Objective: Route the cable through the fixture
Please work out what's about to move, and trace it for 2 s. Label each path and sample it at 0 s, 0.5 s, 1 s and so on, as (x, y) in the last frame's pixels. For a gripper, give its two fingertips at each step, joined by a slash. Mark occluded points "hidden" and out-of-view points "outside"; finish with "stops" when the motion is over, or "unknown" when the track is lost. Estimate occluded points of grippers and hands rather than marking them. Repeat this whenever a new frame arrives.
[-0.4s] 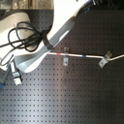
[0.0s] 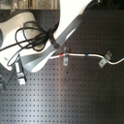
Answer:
white cable with red and blue marks: (63, 55) (62, 57) (62, 58) (61, 58) (60, 58)
robot's right gripper: (26, 50)/(27, 49) (33, 50)/(34, 49) (40, 51)/(40, 50) (39, 45)/(40, 44) (36, 43)/(36, 42)

